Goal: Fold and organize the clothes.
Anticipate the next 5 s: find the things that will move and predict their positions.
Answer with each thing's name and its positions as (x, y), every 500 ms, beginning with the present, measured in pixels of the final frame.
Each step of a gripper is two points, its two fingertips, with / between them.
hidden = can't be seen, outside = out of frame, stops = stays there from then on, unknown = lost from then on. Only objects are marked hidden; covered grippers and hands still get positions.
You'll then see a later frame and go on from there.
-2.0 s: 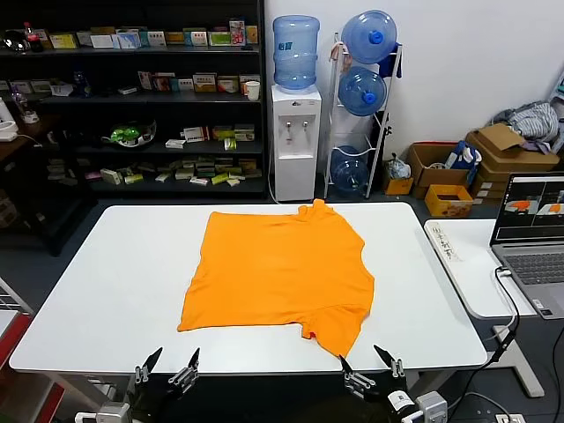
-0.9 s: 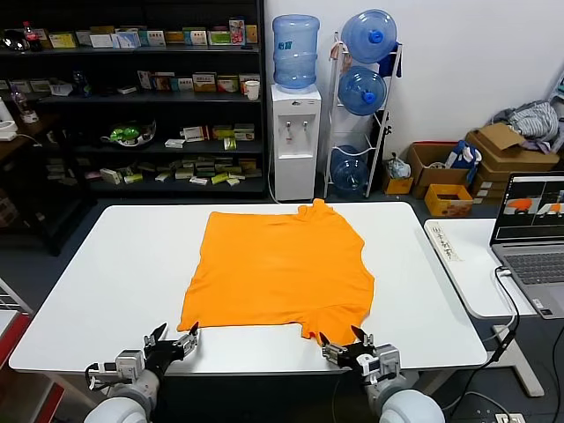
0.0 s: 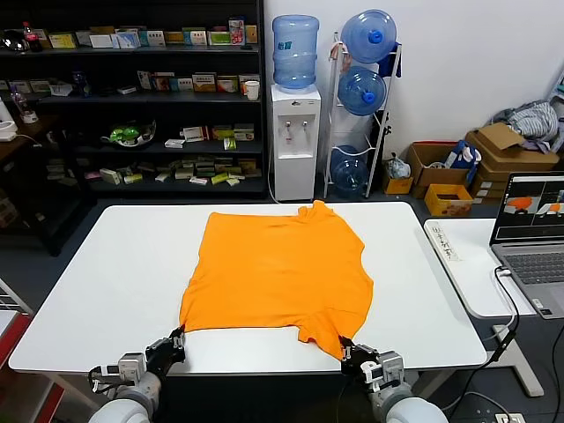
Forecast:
orange T-shirt: (281, 274) (285, 293) (288, 296) (288, 277) (289, 273) (289, 272) (289, 272) (289, 272) (289, 272) (289, 282) (290, 297)
robot's left gripper: (182, 322)/(184, 322) (178, 335)/(180, 335) (186, 331)/(188, 331) (188, 288)/(190, 287) (189, 271)/(197, 270) (171, 286)/(199, 285) (173, 306)/(205, 305) (176, 309)/(207, 307) (187, 306)/(206, 305) (193, 305)/(195, 305) (186, 321)/(188, 321)
robot's right gripper: (344, 336)/(341, 336) (362, 350)/(359, 350) (365, 332)/(362, 332) (360, 283)/(357, 283) (352, 269)/(342, 271) (375, 272)/(346, 277) (391, 294)/(359, 299) (390, 305)/(360, 308) (379, 309)/(367, 310) (378, 310)/(376, 310) (389, 327)/(386, 327)

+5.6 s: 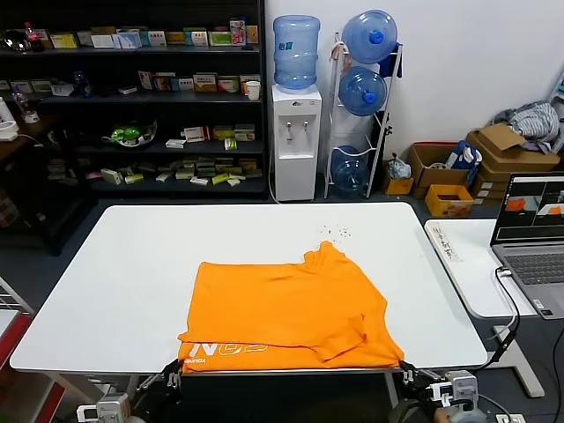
orange T-shirt: (290, 315) (290, 315) (290, 315) (290, 315) (290, 315) (290, 315) (289, 314) (288, 315) (288, 317) (288, 323) (289, 328)
robot's left gripper: (178, 355)/(186, 355) (162, 325)/(192, 323) (173, 270)/(203, 268) (180, 259)/(208, 257) (183, 255)/(210, 253) (194, 258)/(209, 257) (202, 259)/(204, 259) (198, 253)/(199, 253) (200, 265)/(201, 265) (196, 273)/(198, 273) (194, 282)/(196, 282)
robot's right gripper: (405, 360)/(400, 360) (409, 310)/(383, 311) (378, 252)/(348, 252) (349, 243)/(322, 242) (346, 248)/(320, 248) (338, 251)/(326, 250) (330, 246)/(328, 246) (337, 242)/(335, 242) (355, 256)/(352, 256) (361, 278)/(359, 279) (366, 290)/(363, 290)

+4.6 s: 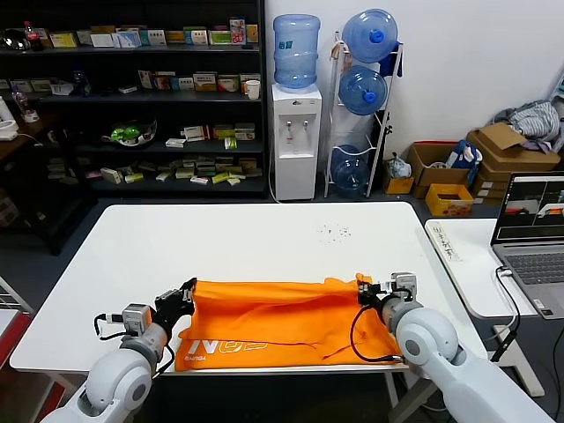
orange T-shirt: (288, 324) (289, 329) (291, 331) (292, 331) (292, 331) (293, 331) (292, 331) (256, 326) (221, 324) (188, 323) (201, 323)
robot's left gripper: (195, 275)/(197, 275) (193, 283)/(195, 284) (186, 296)/(198, 297) (171, 322)/(203, 322) (174, 320)/(207, 319) (187, 323)/(204, 323) (195, 325)/(198, 325) (169, 299)/(172, 299) (75, 301)/(79, 301) (122, 295)/(125, 295) (200, 294)/(202, 293)
robot's right gripper: (362, 281)/(360, 281) (366, 292)/(363, 292) (375, 301)/(360, 302) (402, 299)/(368, 301) (416, 308)/(380, 307) (418, 308)/(382, 307) (417, 307)/(381, 306) (413, 303)/(378, 302) (402, 295)/(367, 294) (399, 296)/(365, 295) (400, 301)/(366, 298)

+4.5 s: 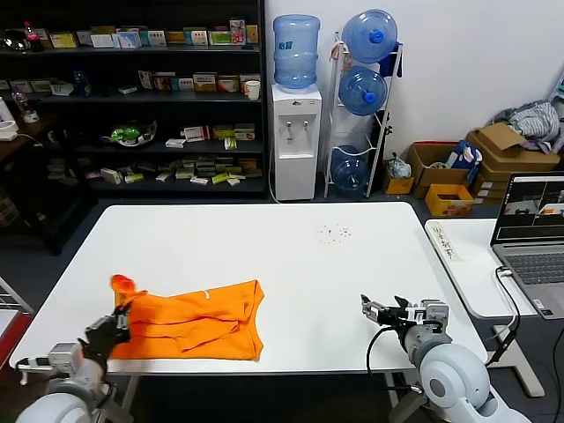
orange T-shirt: (188, 323) (201, 323) (209, 324) (209, 324) (209, 324) (209, 324) (209, 324) (210, 324) (209, 322) (204, 319) (131, 309)
robot's left gripper: (122, 295)/(125, 295) (200, 294)/(202, 293) (228, 299)/(233, 298) (220, 300)/(242, 292) (143, 317)/(176, 313) (138, 309)/(169, 309) (143, 313)/(173, 314) (158, 318)/(175, 319) (172, 314)/(175, 314) (176, 295)/(178, 296) (97, 277)/(99, 278)
robot's right gripper: (399, 296)/(365, 295) (400, 301)/(366, 298) (399, 302)/(365, 299) (399, 302)/(365, 299) (395, 300)/(361, 298) (395, 301)/(362, 298) (395, 301)/(362, 299) (396, 302)/(362, 299) (395, 301)/(361, 298) (390, 300)/(357, 298) (387, 295)/(354, 293)

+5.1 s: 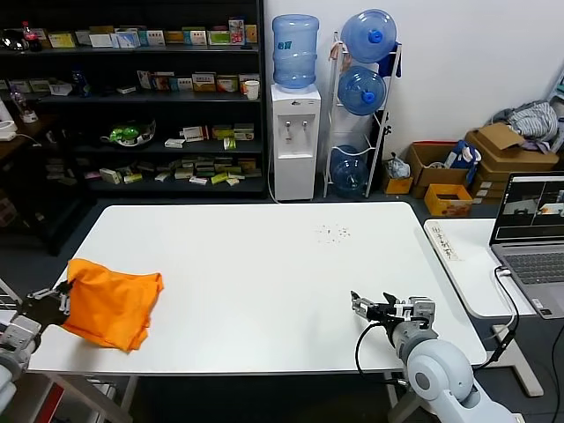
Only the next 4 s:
orange T-shirt: (111, 306) (116, 307) (178, 308) (239, 310) (276, 310) (276, 310) (289, 316) stops
robot's left gripper: (78, 274)/(81, 275) (105, 277)/(108, 278) (234, 289)/(236, 288) (298, 289)/(300, 288) (313, 287)/(315, 286) (312, 284)/(317, 282) (231, 275)/(254, 272) (143, 302)/(179, 302) (132, 316)/(170, 318)
robot's right gripper: (387, 294)/(354, 292) (395, 298)/(362, 296) (408, 309)/(374, 305) (406, 298)/(373, 293) (405, 289)/(372, 285) (406, 285)/(373, 281) (415, 275)/(380, 278) (421, 288)/(385, 293) (435, 293)/(396, 297)

